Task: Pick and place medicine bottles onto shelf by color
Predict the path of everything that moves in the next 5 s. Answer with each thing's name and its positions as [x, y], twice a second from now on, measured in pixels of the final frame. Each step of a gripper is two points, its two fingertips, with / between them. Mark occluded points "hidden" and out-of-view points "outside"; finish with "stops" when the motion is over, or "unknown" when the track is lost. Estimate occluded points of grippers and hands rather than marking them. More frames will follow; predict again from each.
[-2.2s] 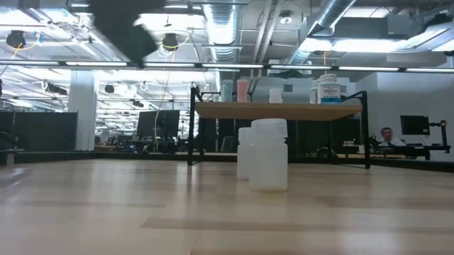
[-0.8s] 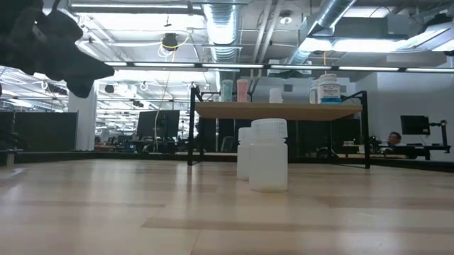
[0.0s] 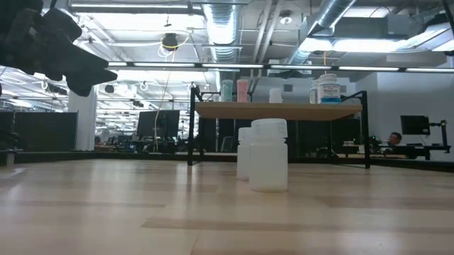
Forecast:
small white plastic bottle: [250, 154] [250, 154] [250, 154] [250, 154] [250, 154] [250, 154] [250, 153] [249, 153] [255, 113] [265, 48] [270, 76]
robot's left gripper: [116, 78]/[108, 68] [116, 78]/[108, 68] [116, 78]/[108, 68] [116, 78]/[108, 68] [117, 82]/[109, 73] [117, 84]/[109, 75] [117, 87]/[109, 78] stops
robot's right gripper: outside [264, 17]/[266, 34] [253, 50]/[260, 68] [254, 77]/[266, 98] [260, 106]/[269, 119] [250, 128]/[258, 137] [237, 142]/[246, 150] [241, 145]/[248, 150] [234, 108]/[240, 113] [258, 44]/[263, 49] [263, 81]/[270, 83]

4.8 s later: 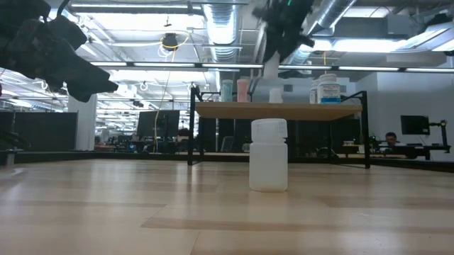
small white plastic bottle: [272, 66] [267, 91] stops
robot's right gripper: [265, 62]/[271, 65] [260, 91]/[267, 93] [260, 92]/[272, 95] [264, 62]/[277, 69] outside/[282, 2] outside/[310, 18] [323, 34]/[310, 68] [316, 83]/[310, 108] [289, 119]/[285, 133] [286, 119]/[279, 131] [286, 119]/[278, 131]

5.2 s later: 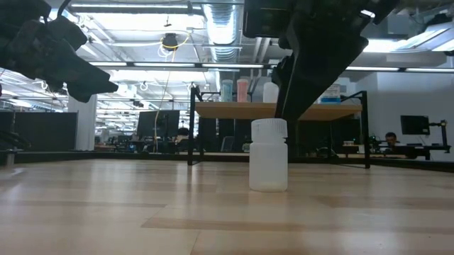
robot's right gripper: [286, 119]/[278, 131] [285, 119]/[275, 130] [295, 95]/[283, 116] [293, 36]/[283, 70] [302, 45]/[291, 77] [302, 49]/[290, 79] [271, 64]/[283, 91] [275, 56]/[294, 88] [276, 55]/[295, 87] [287, 62]/[297, 92] [308, 59]/[299, 88]

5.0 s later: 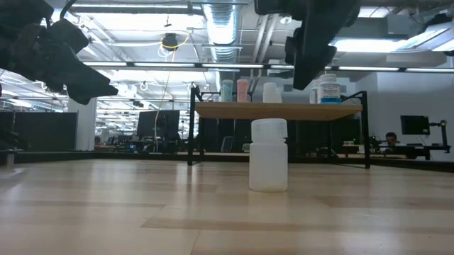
small white plastic bottle: [268, 155] [268, 155] [268, 155] [268, 155] [268, 155] [266, 154] [264, 153] [270, 134] [280, 111] [289, 88] [289, 91]
robot's right gripper: [308, 59]/[299, 88] [308, 100]/[296, 121] [299, 122]/[291, 132] [284, 131]/[275, 143] [273, 127]/[263, 139] [273, 127]/[261, 138] [265, 129]/[260, 135] [267, 70]/[267, 79] [286, 42]/[289, 48] [284, 77]/[289, 80] [284, 83]/[289, 86]

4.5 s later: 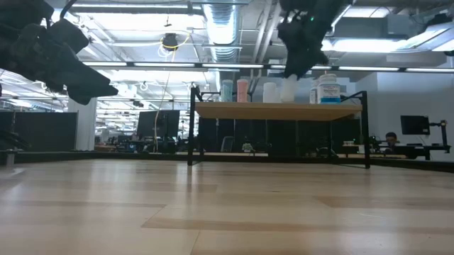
robot's right gripper: [284, 77]/[289, 80] [284, 83]/[289, 86] [282, 84]/[292, 89] [287, 45]/[296, 54] outside outside/[325, 9] [322, 13]/[312, 37] [334, 30]/[319, 51] [352, 62]/[337, 80] [364, 69]/[350, 83] [363, 68]/[350, 81]

